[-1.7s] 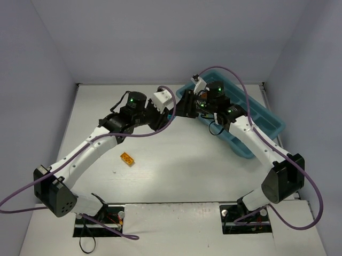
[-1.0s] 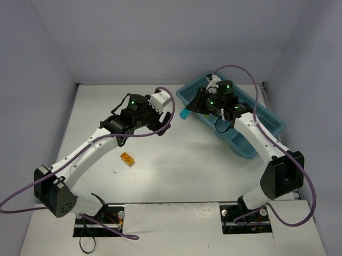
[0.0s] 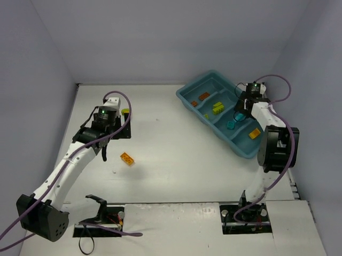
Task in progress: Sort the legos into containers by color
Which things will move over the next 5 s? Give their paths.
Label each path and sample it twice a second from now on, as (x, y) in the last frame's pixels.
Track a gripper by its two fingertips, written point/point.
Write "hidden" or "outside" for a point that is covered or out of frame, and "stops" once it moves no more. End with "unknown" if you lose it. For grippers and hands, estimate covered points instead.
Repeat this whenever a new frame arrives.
long orange lego brick: (127, 159) (127, 159) (127, 159) hidden hidden hidden (252, 133) (248, 140) stops
robot's left gripper: (110, 130)/(128, 130) (104, 127)/(122, 125) (89, 128)/(108, 124) (80, 132)/(100, 126) (84, 131)/(103, 125) (97, 126)/(115, 121) (106, 124)/(123, 120) (114, 117)/(130, 114) (122, 117)/(134, 115) (124, 116)/(133, 115) (127, 115)/(131, 115)
robot's right gripper: (238, 110)/(244, 113) (193, 103)/(205, 101) (140, 155)/(149, 144) (122, 165)/(129, 155) (136, 153)/(140, 150) (228, 103)/(232, 105) (250, 128)/(253, 130) (246, 126)/(255, 133) (242, 112)/(253, 118) (237, 113)/(247, 118) (230, 114)/(240, 118)

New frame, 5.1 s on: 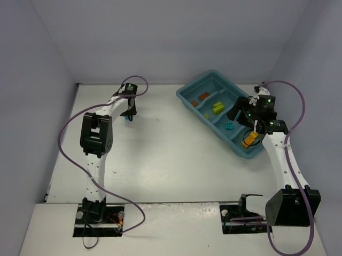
lime green lego brick: hidden (146, 106) (153, 118) (154, 123) (164, 117) (182, 105) (210, 100) hidden (229, 100) hidden (229, 100)
robot's left gripper: (127, 115)/(131, 115) (143, 109)/(146, 110) (151, 120)/(154, 123) (149, 125)/(151, 129) (148, 125)/(151, 128) (149, 127)/(151, 130) (150, 128)/(152, 131) (150, 129)/(153, 132) (153, 129)/(155, 132) (154, 125)/(157, 128) (154, 125)/(156, 129)
robot's right gripper: (227, 114)/(237, 118) (192, 103)/(201, 103) (159, 113)/(166, 113) (150, 122)/(157, 121) (151, 124)/(153, 123) (177, 108)/(179, 109) (207, 99)/(211, 100) (222, 95)/(227, 97) (207, 90)/(217, 93) (157, 118)/(165, 117) (149, 126)/(155, 125)

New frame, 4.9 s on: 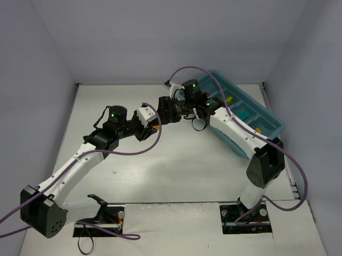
small orange lego brick: (156, 126) (156, 127) (156, 127) (157, 125) (159, 125) (159, 125) (163, 124) (214, 117) (252, 123) (255, 134) (254, 137)
small teal lego brick: hidden hidden (150, 129) (152, 127) (153, 126) hidden hidden (156, 126) stops
robot's left gripper: (154, 125)/(156, 128) (153, 125)/(156, 129) (152, 125)/(156, 129) (149, 119)/(157, 132) (151, 122)/(159, 133) (155, 124)/(158, 129) (158, 125)/(160, 128) (156, 124)/(159, 128) (154, 126)/(157, 129) (154, 126)/(157, 129) (157, 125)/(159, 129)
robot's right gripper: (150, 125)/(156, 124) (150, 128)/(154, 127) (150, 128)/(153, 128) (156, 124)/(158, 123) (155, 125)/(158, 124) (155, 124)/(158, 124) (159, 123)/(161, 123) (193, 111)/(197, 112) (254, 118)/(258, 121) (248, 120)/(261, 130) (185, 112)/(193, 114)

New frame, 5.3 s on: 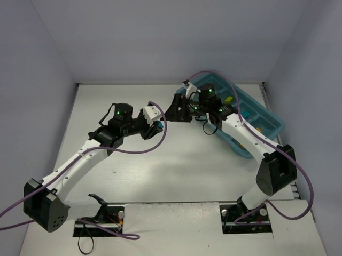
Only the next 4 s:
small teal lego brick: (160, 125) (160, 125) hidden hidden (234, 119) (236, 122) hidden hidden (237, 123)
robot's left gripper: (160, 124)/(162, 128) (160, 124)/(162, 128) (157, 119)/(165, 131) (144, 125)/(157, 135) (126, 135)/(142, 138) (114, 139)/(132, 140) (104, 141)/(123, 140) (92, 147)/(112, 144) (92, 148)/(111, 144)
robot's right gripper: (161, 119)/(168, 120) (153, 124)/(158, 125) (156, 125)/(158, 125) (209, 106)/(213, 106) (235, 112)/(239, 113) (228, 108)/(243, 113) (218, 103)/(237, 103) (218, 142)/(233, 132) (221, 159)/(236, 146)

